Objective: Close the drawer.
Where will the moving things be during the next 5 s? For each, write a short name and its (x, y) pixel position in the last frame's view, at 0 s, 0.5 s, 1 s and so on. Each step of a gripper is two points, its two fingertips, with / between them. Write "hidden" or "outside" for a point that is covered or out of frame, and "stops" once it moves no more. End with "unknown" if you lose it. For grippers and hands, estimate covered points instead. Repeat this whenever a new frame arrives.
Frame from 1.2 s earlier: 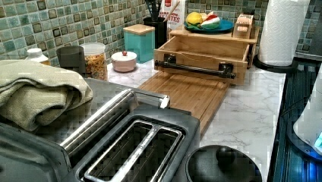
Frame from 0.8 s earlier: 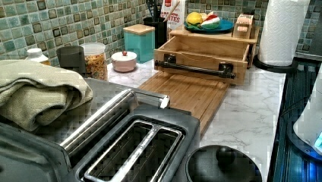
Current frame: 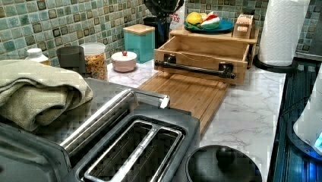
wooden drawer with black handle: (202, 59) (202, 59) (202, 59) (202, 59) (202, 59) (205, 56) (209, 50) (213, 44) stops
black robot gripper: (162, 35)/(163, 34) (162, 52)/(164, 50) (169, 66)/(171, 64) (177, 76)/(179, 74) (180, 82)/(181, 80) (189, 75)/(191, 73) (195, 66)/(196, 64) (202, 58)/(204, 56) (204, 56)/(206, 54) stops

